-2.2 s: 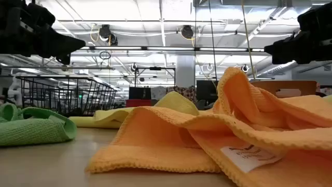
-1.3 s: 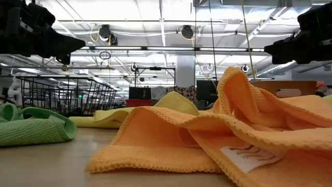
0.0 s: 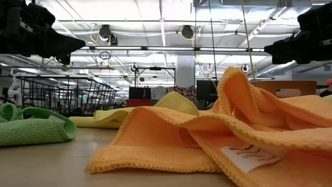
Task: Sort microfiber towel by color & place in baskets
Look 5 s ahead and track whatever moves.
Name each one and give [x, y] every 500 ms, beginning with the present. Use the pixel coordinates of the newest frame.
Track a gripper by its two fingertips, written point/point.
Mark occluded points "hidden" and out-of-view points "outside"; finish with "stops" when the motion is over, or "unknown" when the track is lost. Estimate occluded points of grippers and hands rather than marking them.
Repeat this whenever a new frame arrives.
robot's left gripper: [84, 45]/[84, 44] [84, 45]/[84, 44] [84, 45]/[84, 44] [84, 45]/[84, 44] [84, 44]/[84, 44] [88, 42]/[88, 42] [78, 11]/[78, 10] outside outside outside outside

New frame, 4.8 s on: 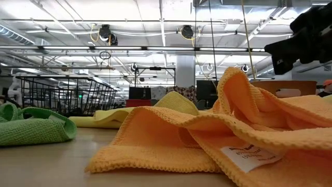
orange towel with white label: [233, 136] [233, 136] [233, 136] [233, 136] [233, 136] [233, 136] [233, 136] [233, 137] [236, 140] [242, 134] [236, 110]
robot's left gripper: outside outside outside outside outside outside [187, 31]/[185, 24] [215, 83]/[219, 73] [212, 135]/[221, 141] [216, 139]/[219, 142] [232, 83]/[233, 83]
robot's right gripper: [265, 49]/[265, 49] [268, 23]/[268, 23] outside outside outside outside outside outside outside outside [247, 3]/[247, 3]

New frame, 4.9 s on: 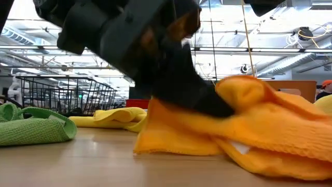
orange towel with white label: [242, 127] [212, 42] [196, 15] [178, 14] [183, 20] [191, 27] [192, 27] [193, 28] stops
robot's left gripper: [229, 110]/[231, 110] [200, 22]/[200, 21] outside outside outside outside outside outside [157, 11]/outside [166, 10]/outside [176, 7]/outside
robot's right gripper: [245, 1]/[245, 1] outside [218, 8]/[215, 18] [189, 6]/[189, 21] [188, 13]/[188, 13] [192, 21]/[192, 21] stops

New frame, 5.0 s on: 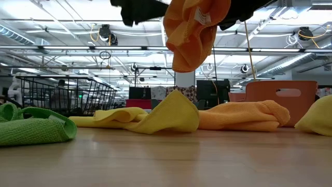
orange towel with white label: [195, 28] [195, 28] [196, 28] [191, 29] [177, 30] [146, 32] [101, 43] [85, 79] [70, 101] [67, 105] [67, 105]
robot's left gripper: [176, 7]/outside outside [189, 6]/outside [192, 9]/[193, 6] [184, 12]/[185, 11] [133, 11]/[134, 11] [97, 31]/[97, 31] [85, 65]/[86, 66] [80, 76]/[89, 83] [93, 69]/[101, 71] [128, 34]/[133, 27]
robot's right gripper: [192, 21]/[192, 22] [192, 22]/[192, 22] [192, 22]/[192, 23] [192, 20]/[191, 22] [205, 39]/[202, 44] [207, 32]/[204, 39] [208, 32]/[205, 39] [208, 32]/[205, 39] [211, 37]/[207, 42] [214, 42]/[210, 47] [217, 91]/[220, 90]

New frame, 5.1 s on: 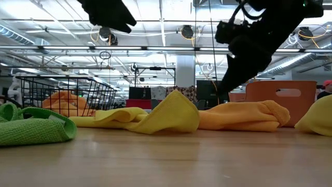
orange towel: [240, 116] [237, 116] [230, 116] [210, 73] [214, 29] [210, 4] [200, 3] [200, 1] hidden hidden hidden
robot's left gripper: [131, 32]/[136, 25] [150, 27]/[153, 19] [151, 27]/[155, 18] [152, 26]/[156, 17] outside outside outside outside outside outside outside
robot's right gripper: [217, 96]/[221, 94] [219, 129]/[225, 120] [216, 131]/[216, 130] [209, 53]/[209, 54] outside outside outside outside outside outside outside

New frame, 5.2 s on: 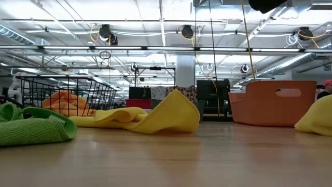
orange towel: hidden hidden [127, 1] [110, 15] [85, 50] [87, 71] [83, 80] [79, 88] [76, 95] stops
robot's left gripper: outside outside outside [110, 9]/[111, 9] [87, 49]/[87, 49] [82, 64]/[87, 67] [82, 69]/[89, 74] [105, 70]/[111, 69] [131, 42]/[132, 33] [132, 82]/[131, 82] [122, 97]/[120, 100]
robot's right gripper: outside outside outside [176, 21]/[183, 25] [182, 28]/[186, 30] [183, 30]/[187, 32] [185, 33]/[189, 34] [188, 33]/[188, 38] [169, 58]/[172, 58] [182, 97]/[182, 91] [201, 130]/[199, 119]

